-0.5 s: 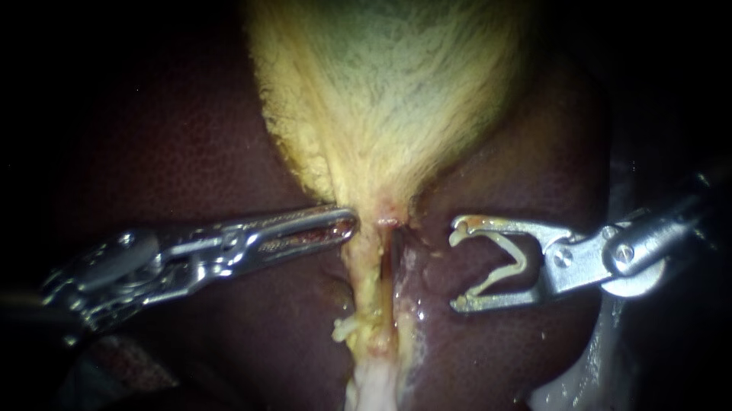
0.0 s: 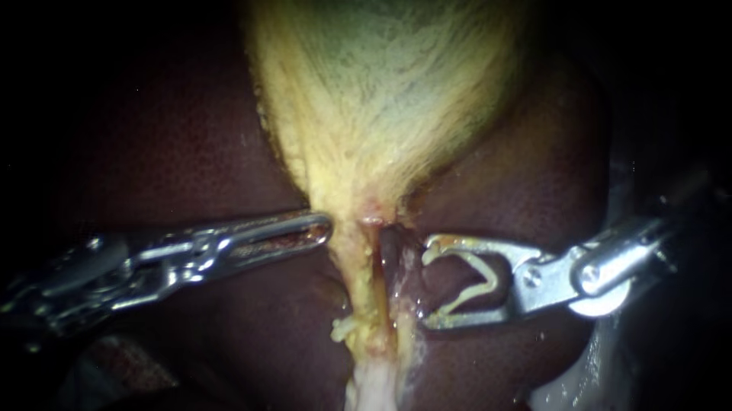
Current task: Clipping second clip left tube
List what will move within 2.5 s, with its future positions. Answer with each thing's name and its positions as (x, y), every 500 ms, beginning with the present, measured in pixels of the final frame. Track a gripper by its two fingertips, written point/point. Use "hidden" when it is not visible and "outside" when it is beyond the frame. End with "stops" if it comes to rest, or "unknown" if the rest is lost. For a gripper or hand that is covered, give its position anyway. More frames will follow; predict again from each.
pale surgical clip: (461, 281) (383, 307) (376, 295) (363, 309) (347, 327) (347, 321)
left gripper: (329, 219)/(329, 234) (300, 228)/(300, 244) (299, 230)/(299, 246) (303, 230)/(303, 247) (309, 227)/(309, 245) (312, 225)/(312, 243)
right gripper: (427, 242)/(422, 323) (353, 275)/(351, 349) (350, 263)/(344, 334) (337, 279)/(333, 345) (318, 306)/(318, 352) (318, 313)/(315, 329)

